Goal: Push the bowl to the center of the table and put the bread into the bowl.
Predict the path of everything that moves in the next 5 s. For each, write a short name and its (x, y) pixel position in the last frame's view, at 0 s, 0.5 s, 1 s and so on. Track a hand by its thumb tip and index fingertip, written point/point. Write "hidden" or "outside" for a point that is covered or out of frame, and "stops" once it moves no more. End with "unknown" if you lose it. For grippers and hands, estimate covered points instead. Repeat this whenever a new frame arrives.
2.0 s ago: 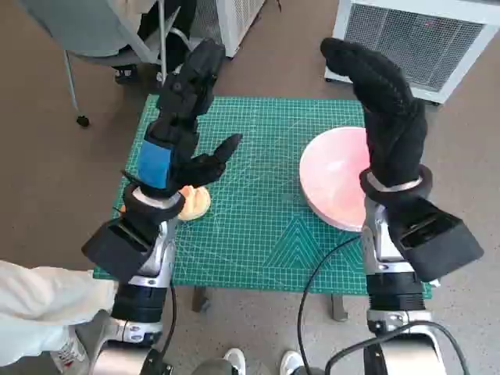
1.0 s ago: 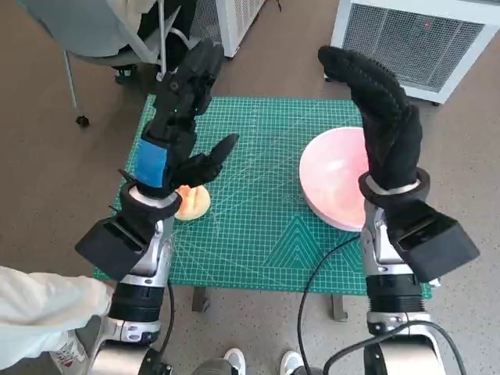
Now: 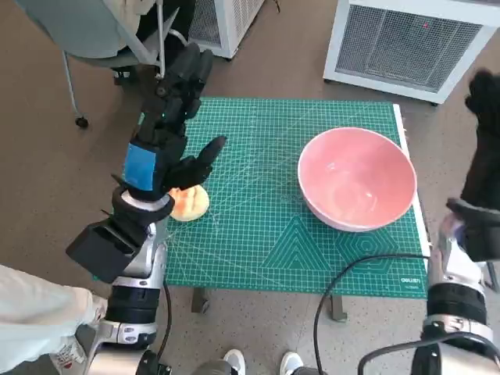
pink bowl: (357, 178) (357, 178) (357, 178) (334, 178) (310, 177) (296, 175) (288, 174) stops
hand on the left: (224, 138)/(209, 52) (222, 135)/(205, 50) (218, 136)/(202, 53) (212, 141)/(194, 57) (203, 144)/(185, 62) (190, 150)/(172, 71) (159, 168)/(147, 90) (110, 189)/(113, 120) (96, 229)/(124, 165) (100, 252)/(145, 195) (110, 256)/(160, 205)
hand on the right: (498, 105)/(480, 74) (498, 138)/(462, 116) (463, 157)/(429, 146) (433, 151)/(401, 144) (413, 136)/(381, 130) (402, 125)/(369, 119) (402, 111)/(367, 104) (418, 73)/(370, 54) (407, 91)/(313, 49) (399, 106)/(292, 60) (401, 112)/(293, 66)

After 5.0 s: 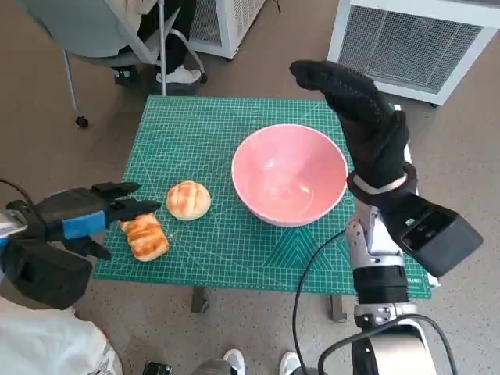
long striped bread roll: (144, 230) (144, 230) (144, 230) (144, 230) (144, 219) (145, 208) (201, 168) (261, 134) (278, 148) (277, 173) (270, 185)
hand on the left: (110, 256)/(160, 205) (115, 253)/(162, 211) (120, 249)/(165, 217) (125, 245)/(167, 223) (128, 236)/(170, 213) (131, 227)/(172, 203) (185, 186)/(231, 160) (243, 148)/(292, 122) (260, 160)/(305, 137) (256, 171)/(307, 142) (235, 174)/(294, 117)
hand on the right: (401, 112)/(293, 66) (402, 114)/(296, 69) (403, 115)/(300, 71) (405, 116)/(303, 73) (405, 117)/(305, 74) (406, 117)/(306, 76) (409, 117)/(309, 75) (414, 119)/(314, 76) (424, 126)/(326, 80) (430, 129)/(332, 79) (432, 128)/(334, 78)

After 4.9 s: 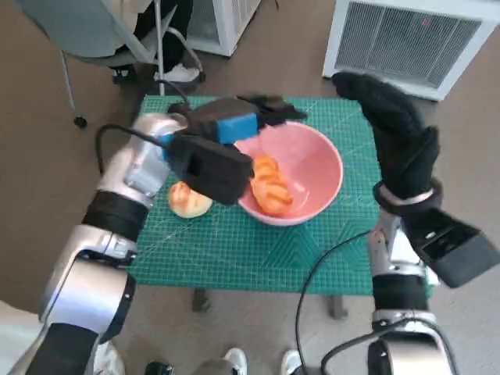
round bread bun: (191, 197) (191, 197) (191, 197) (191, 197) (191, 197) (193, 195) (215, 166) (242, 130) (266, 109) (277, 145) (287, 174)
hand on the left: (244, 171)/(306, 116) (200, 183)/(247, 118) (174, 195)/(212, 129) (174, 204)/(212, 151) (177, 211)/(216, 167) (182, 210)/(217, 177) (205, 185)/(240, 150) (234, 153)/(269, 114) (257, 134)/(295, 92) (262, 164)/(307, 122) (265, 184)/(309, 138)

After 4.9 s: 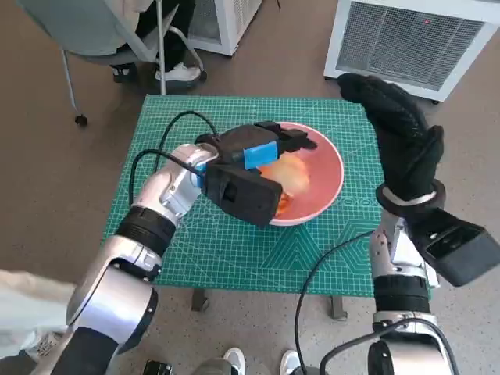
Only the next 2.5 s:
round bread bun: (286, 173) (293, 175) (301, 177) (307, 178) stops
hand on the left: (266, 188)/(316, 146) (257, 167)/(281, 107) (247, 145)/(246, 67) (239, 129)/(217, 36) (237, 131)/(218, 36) (234, 133)/(218, 35)
hand on the right: (437, 127)/(341, 79) (438, 115)/(340, 64) (439, 104)/(339, 49) (438, 94)/(337, 36) (431, 94)/(329, 35) (424, 94)/(322, 34)

